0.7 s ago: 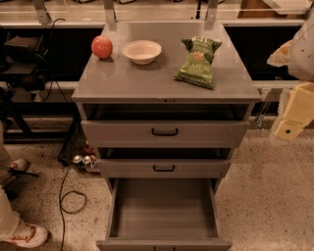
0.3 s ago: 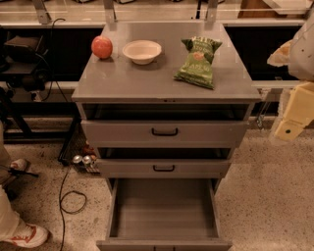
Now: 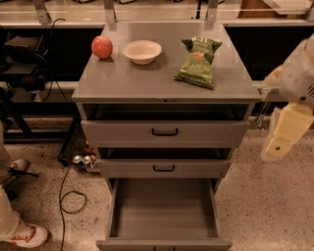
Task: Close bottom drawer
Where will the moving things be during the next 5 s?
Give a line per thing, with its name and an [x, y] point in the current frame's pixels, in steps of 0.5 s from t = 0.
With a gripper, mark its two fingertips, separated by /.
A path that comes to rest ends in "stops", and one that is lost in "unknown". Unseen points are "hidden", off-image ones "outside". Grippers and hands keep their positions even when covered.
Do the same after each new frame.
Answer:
robot gripper with yellow fingers: [268, 158]/[265, 81] [244, 198]/[245, 133] [235, 212]/[238, 150] [228, 230]/[232, 173] [218, 243]/[224, 200] [210, 249]/[218, 224] [210, 249]/[217, 229] [211, 249]/[218, 233] outside outside outside

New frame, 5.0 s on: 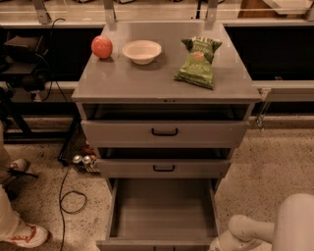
grey drawer with black handle: [164, 215] [164, 212] [164, 209] [163, 206] [163, 198] [163, 192] [163, 192] [163, 190] [163, 185] [163, 181] [163, 177]
robot gripper with yellow fingers: outside outside outside [193, 246]/[197, 242] [189, 235]/[193, 231] [186, 228]/[190, 225] [185, 225]/[189, 221] [184, 219]/[188, 215] [184, 211]/[187, 207] [183, 203]/[186, 200] [182, 196]/[185, 193]

